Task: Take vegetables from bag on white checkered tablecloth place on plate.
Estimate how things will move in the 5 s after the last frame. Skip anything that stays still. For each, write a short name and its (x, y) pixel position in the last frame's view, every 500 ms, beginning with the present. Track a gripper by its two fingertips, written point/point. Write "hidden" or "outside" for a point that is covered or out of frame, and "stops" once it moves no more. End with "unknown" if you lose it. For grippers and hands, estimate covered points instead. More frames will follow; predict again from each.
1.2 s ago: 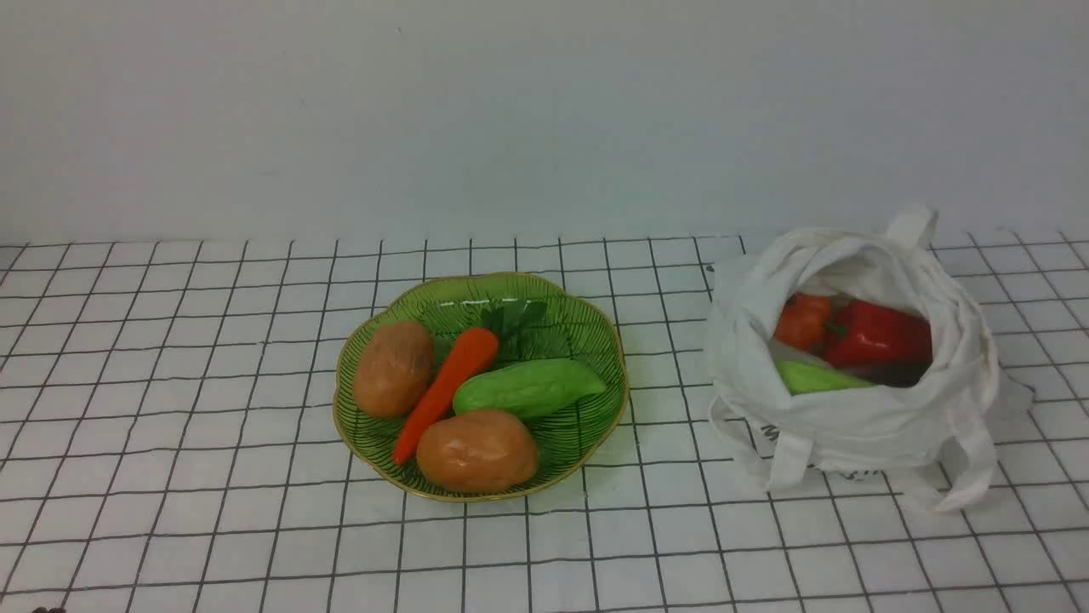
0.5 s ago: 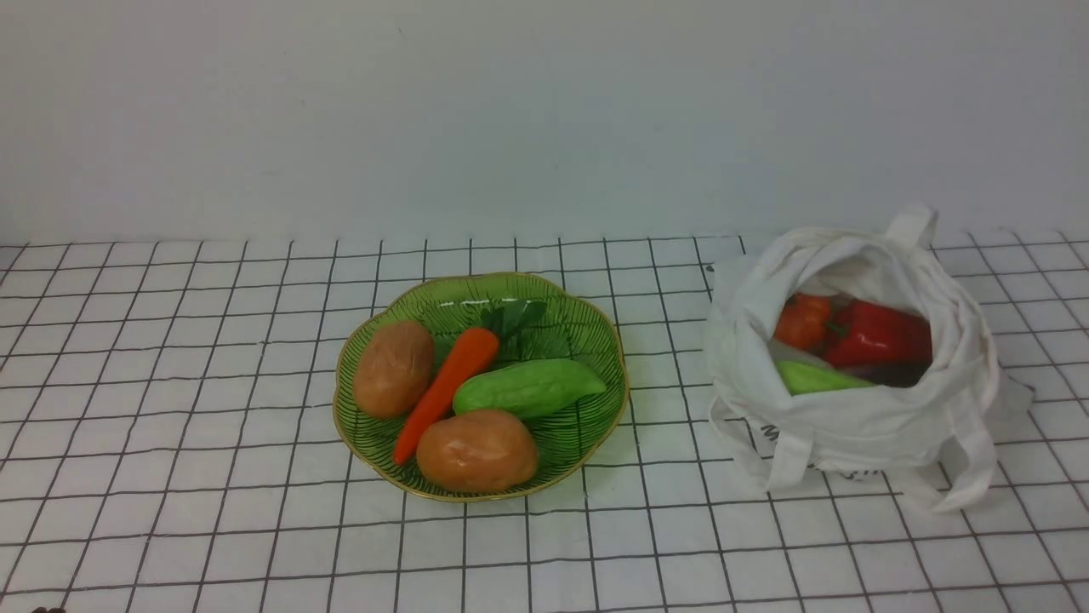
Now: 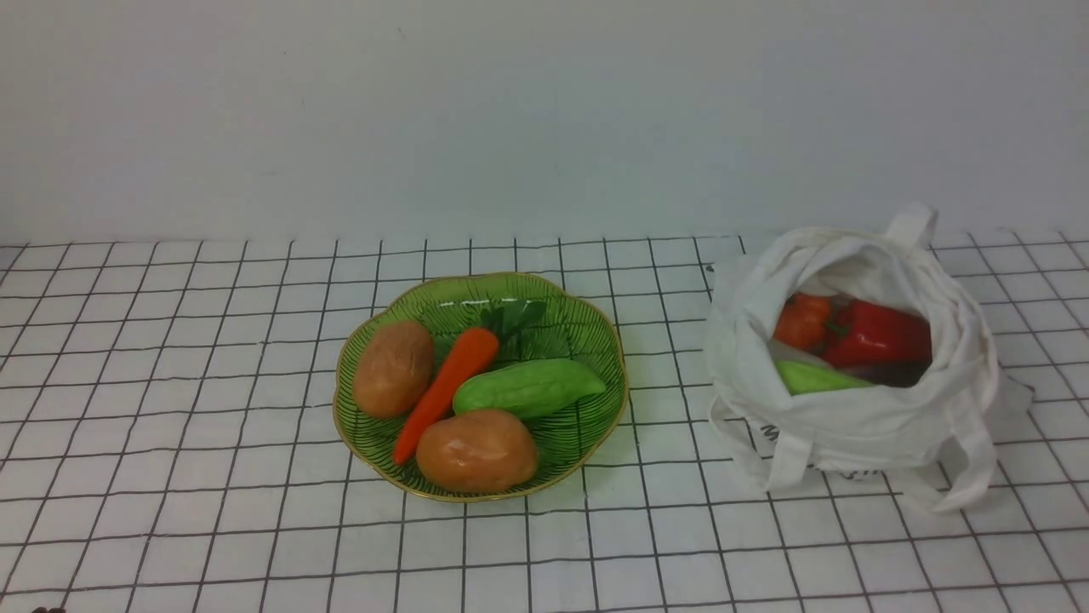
light green gourd: (832, 383) (832, 383) (832, 383) (832, 383) (832, 383) (834, 386) (822, 361) (784, 287) (747, 214) (599, 294) (530, 389)
robot's right gripper: outside outside outside (892, 262)/(892, 262) (805, 355)/(828, 338) (777, 381)/(826, 347) (791, 379)/(813, 366) (833, 286)/(859, 273) (764, 147)/(791, 131) (483, 281)/(505, 259) (465, 359)/(492, 328)

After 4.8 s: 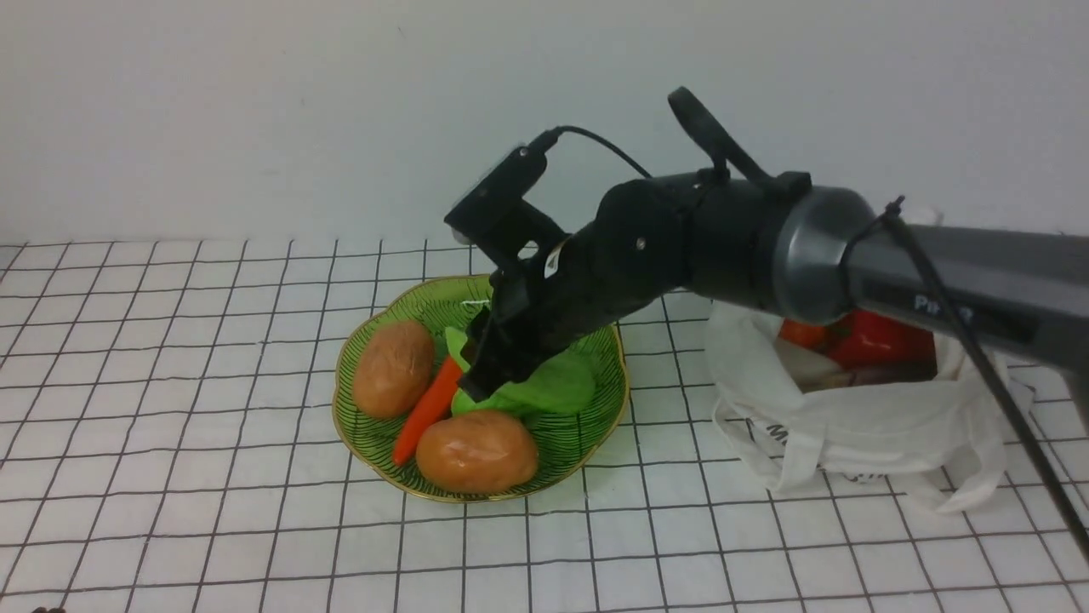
light green gourd: (522, 375) (533, 394) stops
robot's right gripper: (471, 354)/(490, 331) (452, 366)/(504, 315) (684, 108)/(718, 82) outside outside outside outside outside outside stops

